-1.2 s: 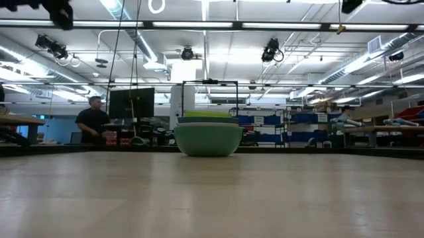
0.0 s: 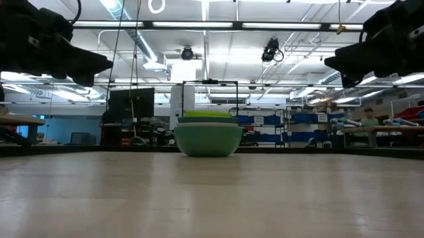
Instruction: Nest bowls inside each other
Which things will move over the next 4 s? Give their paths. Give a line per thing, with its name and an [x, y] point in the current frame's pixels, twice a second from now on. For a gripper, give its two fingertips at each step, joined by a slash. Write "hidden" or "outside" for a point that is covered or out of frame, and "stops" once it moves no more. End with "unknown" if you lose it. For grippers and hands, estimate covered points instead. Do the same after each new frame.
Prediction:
robot's right gripper: [334, 55]/[325, 62] [326, 60]/[320, 66] stops

